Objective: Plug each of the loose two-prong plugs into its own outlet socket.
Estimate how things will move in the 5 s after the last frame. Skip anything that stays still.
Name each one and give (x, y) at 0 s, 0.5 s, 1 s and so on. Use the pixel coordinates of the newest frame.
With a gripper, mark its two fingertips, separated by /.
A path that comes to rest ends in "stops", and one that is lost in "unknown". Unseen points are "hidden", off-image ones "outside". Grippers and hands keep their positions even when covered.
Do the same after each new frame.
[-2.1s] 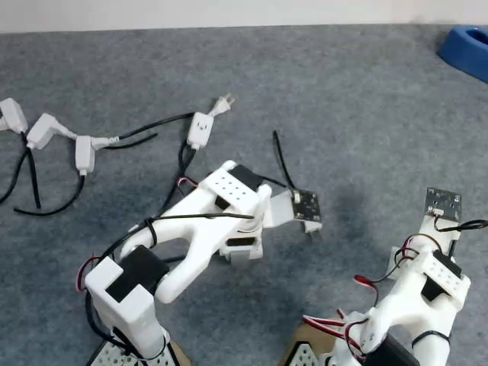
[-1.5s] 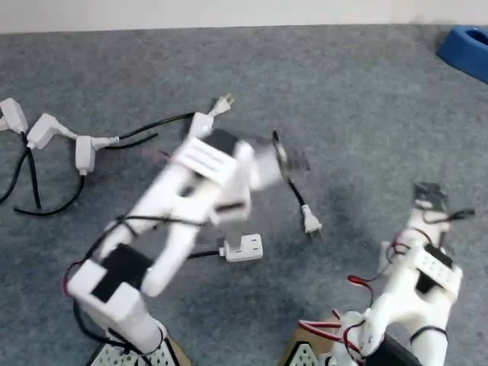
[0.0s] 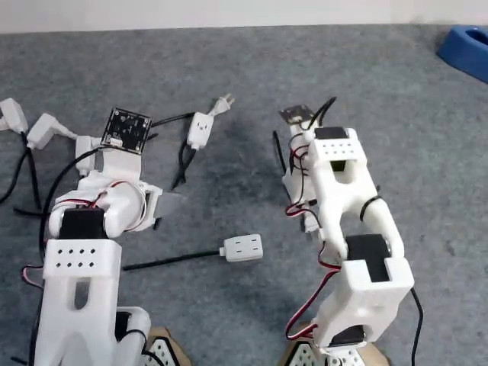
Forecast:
white two-prong plug with black cord: (298, 195) (298, 195) (298, 195) (293, 186) (286, 175) (279, 163) (268, 161) (255, 163) (245, 181) (261, 198) (267, 198)
left gripper: (185, 201)/(185, 195) (183, 199)/(183, 194) (183, 199)/(183, 194) (189, 199)/(189, 193) (197, 198)/(197, 192) (205, 197)/(205, 191) (234, 225)/(235, 221) (256, 248)/(258, 244) (252, 247)/(254, 243) (241, 233)/(243, 229) (209, 207)/(209, 202)
right gripper: (297, 213)/(319, 207) (299, 220)/(320, 215) (302, 223)/(318, 218) (297, 216)/(311, 212) (290, 207)/(304, 204) (283, 198)/(297, 195) (271, 201)/(284, 198) (257, 206)/(271, 203) (246, 221)/(260, 217) (256, 230)/(270, 226) (262, 230)/(275, 226)

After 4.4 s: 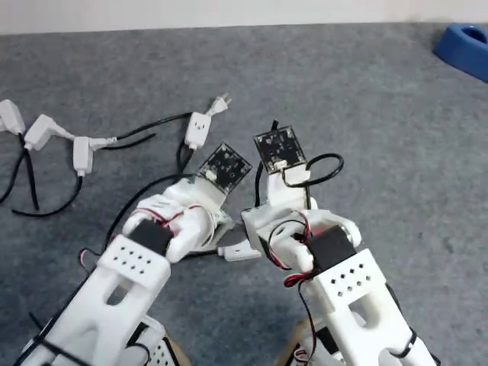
white two-prong plug with black cord: (260, 198) (266, 198) (271, 198) (263, 203) (256, 206) (254, 206) (253, 205) (255, 208) (256, 211) (254, 213) (249, 216)
left gripper: (248, 239)/(249, 234) (216, 212)/(215, 207) (184, 185)/(181, 180) (141, 173)/(138, 169) (120, 171)/(117, 168) stops
right gripper: (255, 230)/(268, 226) (260, 230)/(274, 226) (266, 230)/(280, 226) (259, 233)/(273, 229) (252, 236)/(266, 231) (251, 236)/(265, 232) (251, 236)/(265, 232) (252, 238)/(266, 233) (253, 240)/(267, 235) (252, 241)/(266, 236) (250, 243)/(264, 238)

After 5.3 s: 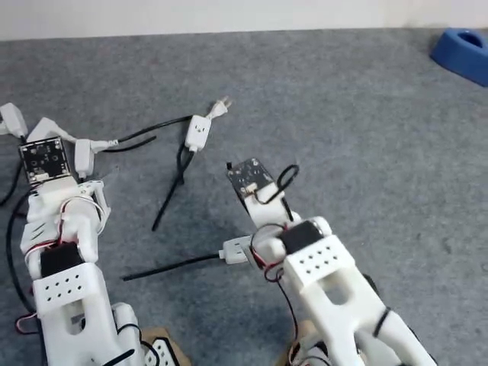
white two-prong plug with black cord: (246, 217) (238, 209) (226, 223) (197, 251) (197, 251) (197, 251) (197, 251) (197, 251) (197, 251) (197, 253) hidden
left gripper: (120, 172)/(117, 169) (120, 171)/(117, 168) (120, 171)/(117, 168) (120, 172)/(117, 169) (120, 172)/(117, 169) (120, 172)/(117, 169) (120, 172)/(117, 169) (120, 172)/(117, 169) (120, 172)/(117, 169) (120, 172)/(117, 169) (130, 177)/(127, 173)
right gripper: (249, 245)/(262, 239) (247, 244)/(262, 237) (249, 253)/(268, 241) (252, 258)/(268, 243) (244, 260)/(255, 241) (236, 262)/(242, 239) (229, 264)/(232, 237) (228, 262)/(230, 239) (228, 261)/(229, 240) (227, 259)/(229, 244) (236, 219)/(243, 212)

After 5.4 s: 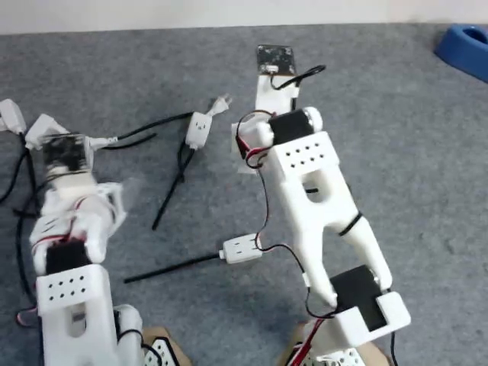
white two-prong plug with black cord: hidden (244, 151) (238, 160) (215, 154) (211, 171) (246, 143) (231, 155) (253, 172) (275, 189) (277, 198) (272, 204)
left gripper: (142, 184)/(139, 178) (207, 204)/(207, 197) (224, 217)/(225, 212) (226, 223)/(228, 217) (226, 223)/(228, 217) (227, 230)/(229, 225) (230, 221)/(232, 216) (209, 207)/(209, 201) (187, 193)/(186, 186) (173, 190)/(171, 184) (161, 190)/(158, 184)
right gripper: (249, 166)/(262, 166) (237, 188)/(251, 186) (232, 201)/(246, 197) (213, 197)/(227, 193) (212, 201)/(226, 196) (242, 189)/(256, 185) (227, 196)/(241, 192) (242, 208)/(256, 205) (258, 220)/(271, 217) (259, 226)/(272, 224) (256, 232)/(270, 229)

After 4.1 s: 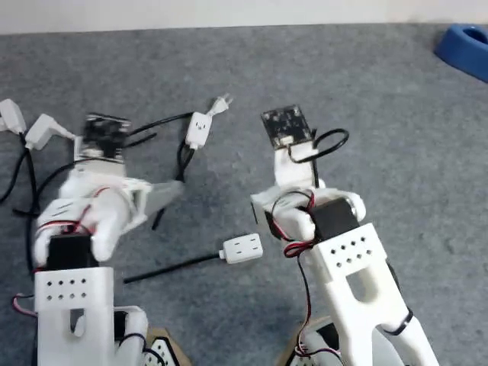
white two-prong plug with black cord: (280, 193) (276, 199) (272, 205) (268, 208) (268, 194) (285, 160) (308, 210) (324, 217) (339, 220) (342, 221) (342, 223)
left gripper: (183, 190)/(181, 183) (171, 190)/(169, 184) (158, 190)/(156, 185) (150, 191)/(147, 185) (155, 192)/(152, 186) (162, 194)/(159, 188) (168, 197)/(166, 192) stops
right gripper: (261, 222)/(274, 220) (258, 228)/(272, 225) (255, 233)/(269, 230) (253, 236)/(267, 232) (253, 225)/(267, 222) (268, 192)/(281, 191) (292, 242)/(306, 242) (310, 249)/(323, 249) (311, 244)/(331, 248) (317, 240)/(337, 248) (317, 237)/(336, 250)

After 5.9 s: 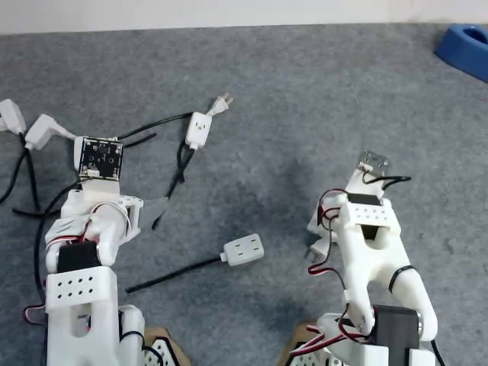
white two-prong plug with black cord: (342, 223) (342, 223) (323, 163) (310, 155) (291, 158) (278, 165) (284, 169) (286, 177) (289, 185) (291, 188) (293, 183)
left gripper: (170, 201)/(169, 195) (170, 201)/(169, 195) (212, 199)/(212, 193) (260, 228)/(262, 222) (270, 235)/(273, 230) (267, 230)/(269, 224) (261, 221)/(263, 215) (259, 220)/(261, 214) (257, 219)/(259, 214) (253, 217)/(256, 211) (217, 193)/(217, 187)
right gripper: (317, 237)/(332, 249) (318, 238)/(329, 248) (293, 176)/(304, 186) (280, 172)/(291, 180) (267, 189)/(280, 195) (255, 196)/(267, 202) (256, 195)/(266, 203) (258, 199)/(267, 208) (260, 204)/(269, 213) (263, 206)/(272, 215) (267, 204)/(277, 212)

